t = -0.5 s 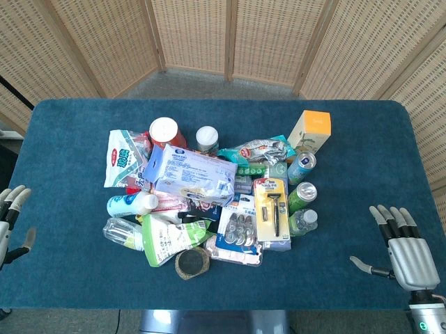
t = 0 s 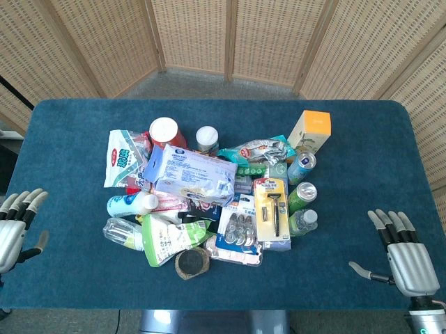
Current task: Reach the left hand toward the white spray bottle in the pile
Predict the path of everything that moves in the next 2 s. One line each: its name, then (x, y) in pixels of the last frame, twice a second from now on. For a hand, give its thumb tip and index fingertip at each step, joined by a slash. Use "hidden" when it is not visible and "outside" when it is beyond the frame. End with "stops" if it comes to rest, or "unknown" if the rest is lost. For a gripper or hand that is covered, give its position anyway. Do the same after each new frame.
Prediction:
white spray bottle with blue label: (132, 205) (132, 205) (132, 205) (135, 207) (124, 196)
white and teal pouch: (124, 159) (124, 159) (128, 158) (132, 158) (110, 152)
left robot hand: (46, 232)/(47, 193) (96, 228)/(97, 189) (118, 227)/(121, 185) (137, 221)/(141, 186) (128, 207)/(125, 181)
right robot hand: (349, 263)/(369, 212) (355, 265)/(376, 215) (361, 266)/(384, 216) (368, 269)/(392, 219) (363, 266)/(387, 216)

